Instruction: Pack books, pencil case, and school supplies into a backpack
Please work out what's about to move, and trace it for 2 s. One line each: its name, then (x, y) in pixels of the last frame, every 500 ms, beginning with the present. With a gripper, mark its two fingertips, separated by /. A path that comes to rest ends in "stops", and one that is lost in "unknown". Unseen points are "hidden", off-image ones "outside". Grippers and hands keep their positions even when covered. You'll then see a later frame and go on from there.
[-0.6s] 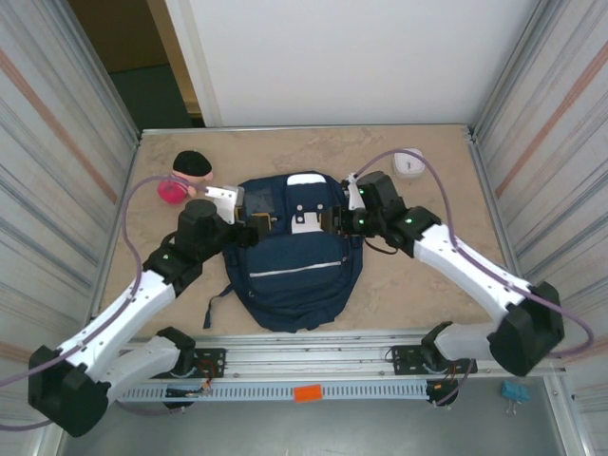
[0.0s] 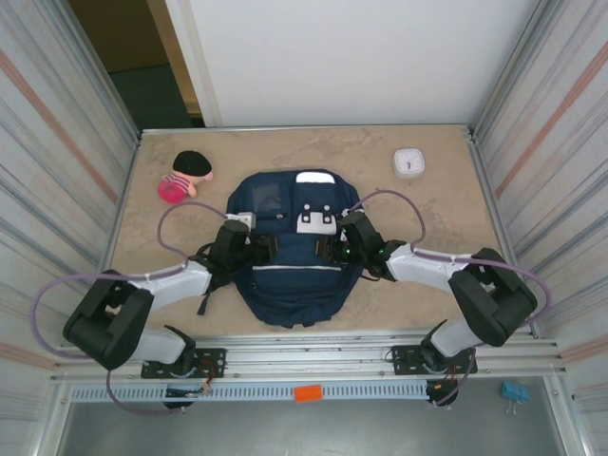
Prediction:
navy blue backpack: (295, 248) (310, 247) stops
robot's left gripper: (253, 241)/(273, 241) (251, 226)/(279, 228) (185, 212)/(223, 215) (178, 229)/(212, 231) (177, 210)/(210, 209)
robot's right gripper: (322, 246)/(332, 248) (347, 231)/(370, 232) (413, 199)/(450, 202) (407, 225)/(438, 228) (407, 210)/(437, 213)

